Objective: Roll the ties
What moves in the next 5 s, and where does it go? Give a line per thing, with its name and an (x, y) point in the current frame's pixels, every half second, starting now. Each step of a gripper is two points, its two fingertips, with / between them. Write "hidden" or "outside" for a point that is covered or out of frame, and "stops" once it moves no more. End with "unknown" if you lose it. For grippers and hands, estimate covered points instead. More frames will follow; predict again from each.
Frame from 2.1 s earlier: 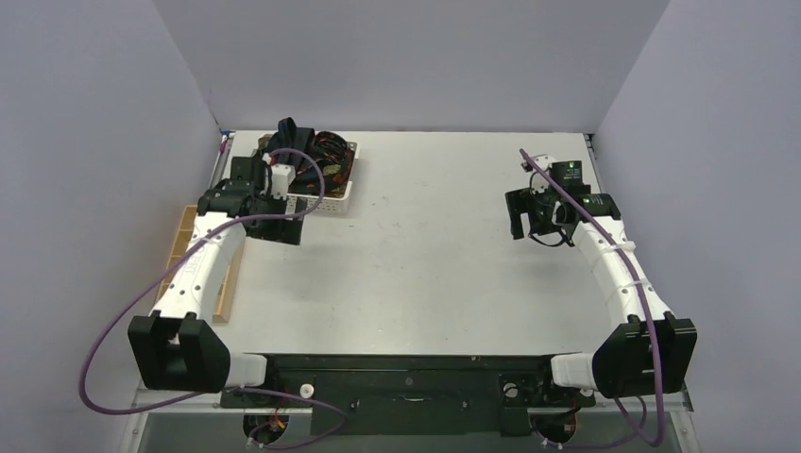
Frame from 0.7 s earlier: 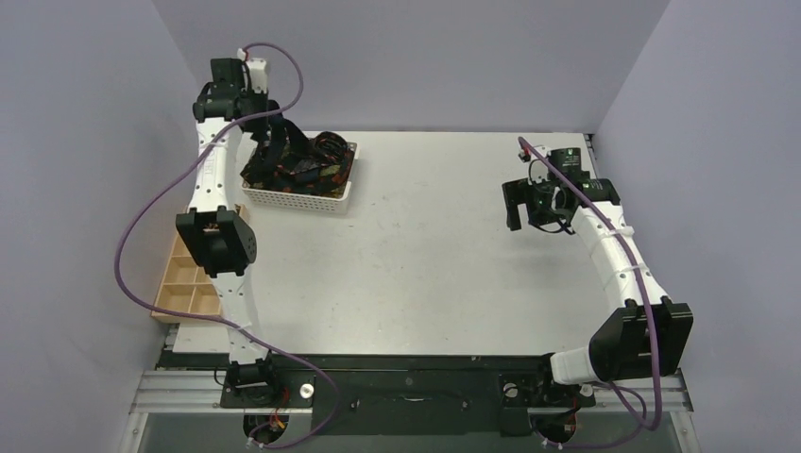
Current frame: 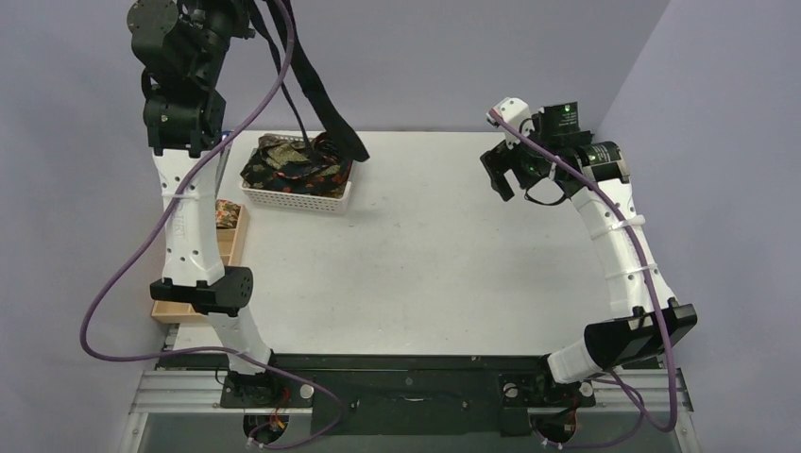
dark navy tie: (307, 73) (394, 120) (408, 194) (392, 225) (389, 225) (389, 225) (393, 225) (398, 225) (402, 225) (406, 229) (409, 233)
robot's left gripper: outside (396, 39)/(396, 39) (375, 135)/(383, 136) (285, 199)/(316, 199) (283, 172)/(303, 176) (290, 176)/(309, 177) (307, 164)/(307, 164) (366, 129)/(366, 129) (392, 138)/(392, 138) (396, 142)/(396, 142) (399, 142)/(399, 142)
robot's right gripper: (494, 184)/(523, 164) (499, 177)/(527, 163) (511, 215)/(539, 203) (473, 248)/(494, 230) (428, 204)/(447, 189) (432, 201)/(452, 188) (439, 197)/(458, 184) (424, 173)/(440, 149) (406, 188)/(418, 166) (424, 209)/(434, 187) (410, 212)/(417, 192)

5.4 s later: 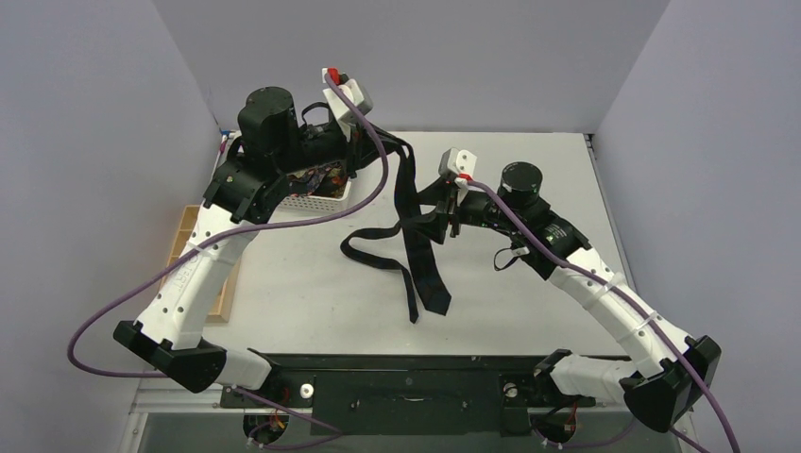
dark navy tie: (412, 237) (414, 238) (422, 244) (439, 275) (463, 242) (453, 246) (478, 246) (500, 184) (491, 157) (469, 154) (464, 158)
robot's left gripper: (398, 141)/(398, 141) (398, 142)/(398, 142) (351, 125)/(372, 146) (346, 168)/(366, 194) (331, 163)/(359, 183) (281, 160)/(312, 162) (341, 170)/(364, 192) (373, 150)/(393, 180) (422, 137)/(437, 171) (460, 143)/(467, 181) (472, 164)/(475, 183)
robot's right gripper: (403, 221)/(408, 204) (390, 195)/(398, 180) (405, 164)/(405, 164) (471, 258)/(471, 258) (506, 173)/(506, 173) (480, 237)/(480, 237) (523, 174)/(523, 174) (535, 62)/(535, 62) (525, 28)/(525, 28) (481, 46)/(481, 46) (467, 56)/(467, 56)

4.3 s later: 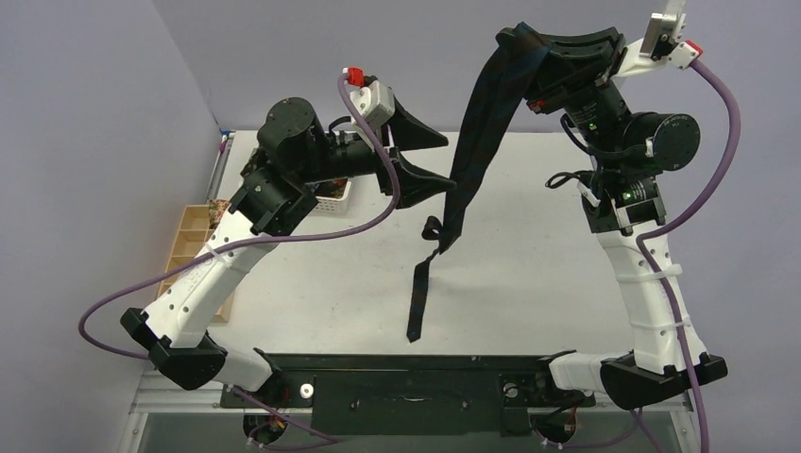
dark navy tie: (476, 148) (457, 168) (479, 138) (479, 137) (467, 147) (469, 164) (470, 174) (467, 171) (464, 167) (453, 166) (438, 165)
robot's left gripper: (448, 143)/(456, 179) (469, 143)/(476, 177) (473, 240)/(474, 247) (478, 178)/(478, 178) (443, 237)/(443, 237) (456, 173)/(456, 173) (459, 234)/(459, 234) (410, 231)/(410, 231) (416, 110)/(416, 110) (446, 126)/(446, 126) (446, 85)/(446, 85)
robot's right gripper: (502, 33)/(502, 33) (463, 60)/(463, 60) (498, 8)/(498, 8) (497, 24)/(497, 24) (484, 62)/(484, 62) (481, 69)/(481, 69) (496, 75)/(496, 75) (488, 87)/(488, 87) (474, 107)/(474, 107) (448, 147)/(448, 147) (425, 161)/(426, 160)

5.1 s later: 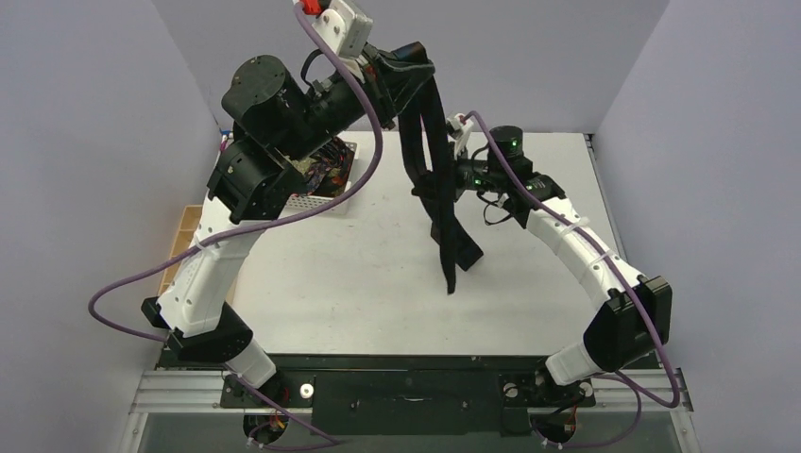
dark navy tie: (434, 165) (396, 187) (358, 208) (347, 214) (347, 214) (384, 194) (395, 213) (382, 229) stops
robot's left gripper: (432, 63)/(432, 63) (337, 62)/(337, 62) (306, 87)/(306, 87) (296, 84)/(296, 84) (294, 80)/(294, 80) (307, 87)/(307, 87) (296, 110)/(296, 110) (275, 120)/(275, 120) (262, 128)/(262, 128) (258, 130)/(258, 130) (277, 190)/(277, 190)
robot's right gripper: (414, 190)/(417, 187) (454, 223)/(466, 216) (458, 246)/(470, 239) (416, 242)/(426, 228) (404, 242)/(410, 235) (475, 221)/(475, 221) (469, 215)/(469, 215) (438, 228)/(451, 218) (362, 232)/(377, 222) (350, 235)/(350, 235) (410, 209)/(410, 209)

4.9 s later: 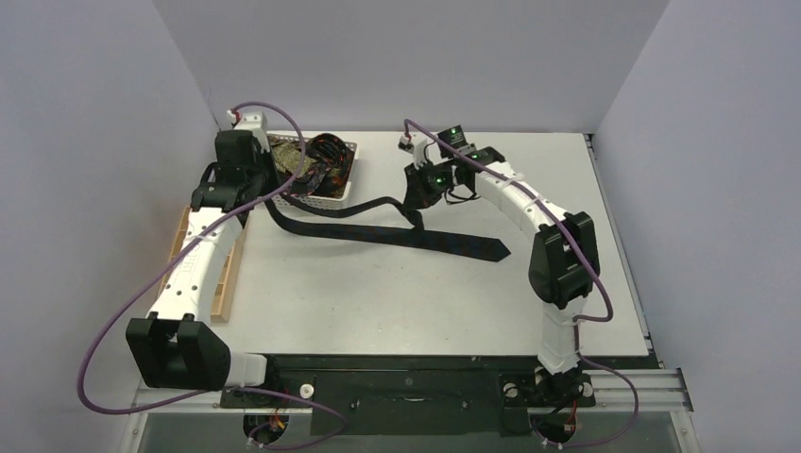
dark navy tie: (382, 231) (366, 239) (367, 241) (368, 241) (368, 241) (368, 241) (374, 247) (383, 254) (391, 261) stops
robot's left gripper: (277, 178)/(277, 178) (220, 214)/(237, 209) (234, 205)/(268, 204) (333, 203)/(352, 225) (403, 249)/(405, 272) (405, 252)/(408, 270) (402, 246)/(406, 265) (392, 230)/(402, 238) (380, 256)/(390, 261) (400, 283)/(403, 303) (402, 282)/(402, 299)
robot's right gripper: (402, 210)/(402, 210) (391, 234)/(394, 230) (478, 228)/(483, 226) (515, 245)/(517, 244) (492, 237)/(494, 236) (474, 255)/(475, 255) (511, 270)/(511, 269) (521, 271)/(522, 270) (516, 276)/(517, 275) stops

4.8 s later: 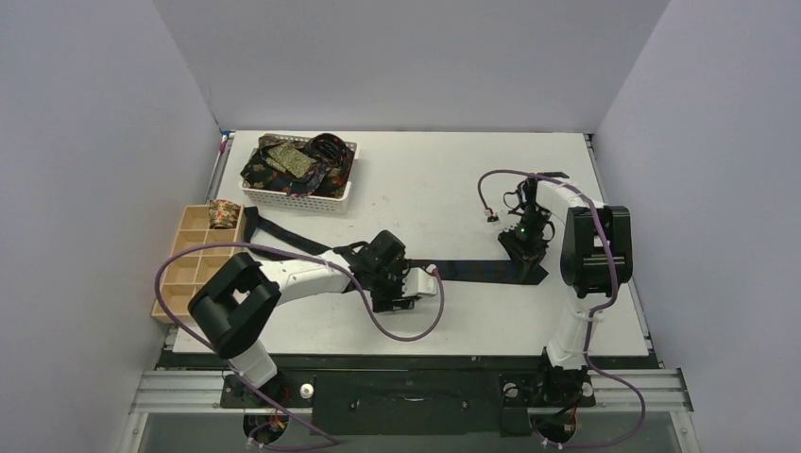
robot's left gripper: (396, 287)/(396, 307) (404, 289)/(403, 295) (406, 290)/(406, 290) (420, 270)/(420, 270) (425, 256)/(425, 256) (434, 254)/(434, 254) (427, 258)/(427, 258) (434, 257)/(434, 257) (444, 261)/(444, 261) stops
robot's right gripper: (519, 279)/(522, 278) (516, 275)/(518, 274) (509, 272)/(510, 272) (507, 267)/(512, 268) (505, 269)/(508, 271) (514, 267)/(514, 267) (515, 271)/(515, 271) (514, 271)/(514, 271) (513, 271)/(513, 271) (514, 271)/(514, 271) (487, 265)/(487, 265)

